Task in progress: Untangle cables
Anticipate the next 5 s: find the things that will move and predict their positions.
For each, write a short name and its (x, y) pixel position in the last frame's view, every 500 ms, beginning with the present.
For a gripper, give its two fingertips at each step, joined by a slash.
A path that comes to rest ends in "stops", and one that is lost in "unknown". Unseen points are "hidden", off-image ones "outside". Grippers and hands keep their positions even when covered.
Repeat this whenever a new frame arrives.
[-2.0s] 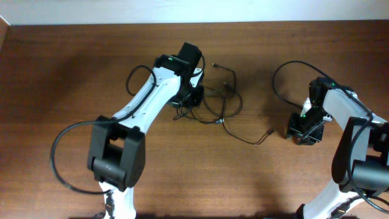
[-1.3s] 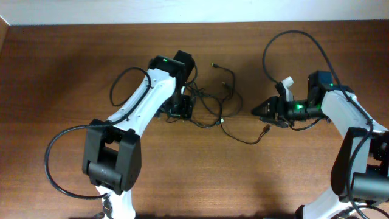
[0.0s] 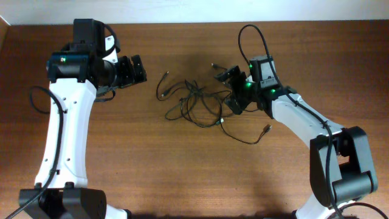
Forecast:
thin black cable with white tag: (224, 111) (222, 109) (211, 85) (199, 61) (215, 51) (241, 53) (277, 51) (303, 63) (299, 100) (295, 130) (294, 130)
robot's right gripper: (215, 77)/(225, 100) (214, 85)/(214, 85) (213, 57)/(213, 57) outside outside outside outside (310, 15)/(310, 15) (297, 93)/(297, 93) (291, 116)/(294, 117) (282, 107)/(309, 116)

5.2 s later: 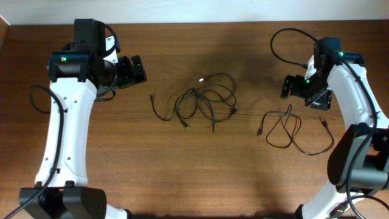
thin black cable with white tag: (294, 130) (294, 130) (294, 130) (293, 130) (292, 129) (288, 125) (301, 79) (340, 86) (348, 110) (350, 117) (352, 119)
robot's right gripper: (282, 96)/(309, 105) (300, 112)/(329, 124) (286, 129)/(313, 138) (280, 116)/(302, 122) (282, 119)/(298, 123) (289, 111)/(290, 111) (319, 48)/(319, 48) (372, 62)/(373, 62) (363, 104)/(363, 104) (349, 104)/(375, 120) (358, 109)/(387, 126)

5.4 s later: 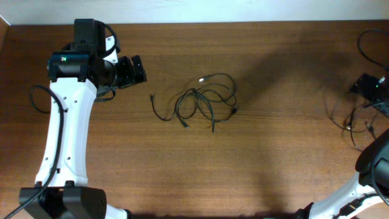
robot's right gripper: (353, 89)/(379, 106) (379, 106)/outside (362, 84)/(384, 102) (322, 98)/(331, 106) (260, 100)/(280, 104) (223, 97)/(244, 99) (210, 80)/(227, 97) (214, 76)/(222, 91) (216, 90)/(218, 92) (214, 90)/(221, 96) (210, 81)/(220, 94)

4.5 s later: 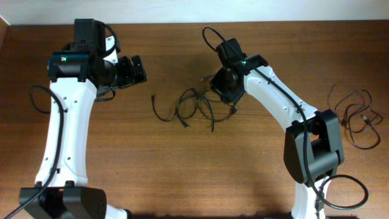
thin black cable: (194, 106) (194, 106) (196, 107) (215, 99) (235, 97) (241, 99) (252, 100) (262, 99) (271, 95) (280, 91) (266, 109)
black cable with silver plugs: (207, 97) (207, 97) (206, 97) (211, 89) (219, 86) (222, 86) (222, 86) (225, 90) (232, 100) (239, 109) (239, 109)
robot's right gripper: (214, 90)/(221, 96) (210, 81)/(220, 94) (215, 86)/(215, 86) (222, 56)/(222, 56) (245, 66)/(245, 66) (283, 83)/(284, 83) (287, 82)/(288, 82) (319, 38)/(319, 38) (325, 9)/(325, 9) (317, 36)/(317, 36) (290, 65)/(291, 65)

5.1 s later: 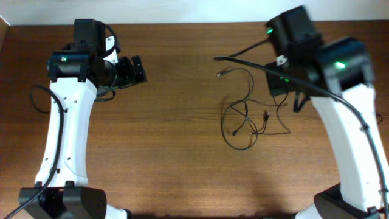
thin black cable: (263, 114) (264, 132) (265, 133) (264, 131) (264, 129) (263, 127) (273, 125) (287, 123) (300, 120) (305, 130) (302, 143)
black cable with silver plugs: (239, 109) (239, 109) (239, 109) (239, 110) (238, 110) (237, 110) (230, 110) (222, 109) (214, 108) stops
robot's right gripper: (285, 77)/(285, 77) (256, 101)/(260, 100) (241, 101)/(249, 99) (239, 103)/(243, 101) (242, 111)/(247, 109) (236, 105)/(236, 105) (251, 37)/(251, 37) (314, 46)/(314, 46) (315, 86)/(315, 86) (321, 111)/(322, 111) (300, 144)/(306, 145)

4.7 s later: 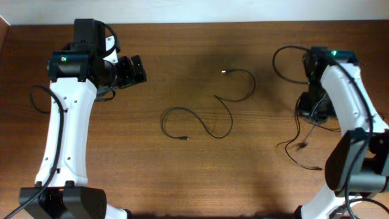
thin black cable: (306, 135) (300, 149) (298, 150) (297, 152) (298, 133) (318, 94) (343, 93) (338, 109) (337, 113) stops
robot's right gripper: (316, 124)/(317, 125) (291, 148)/(303, 151) (277, 147)/(295, 153) (276, 151)/(290, 155) (289, 129)/(289, 129) (318, 68)/(318, 68) (382, 76)/(382, 76) (374, 94)/(376, 95) (331, 90)/(348, 100) (263, 96)/(283, 101) (209, 113)/(219, 111)

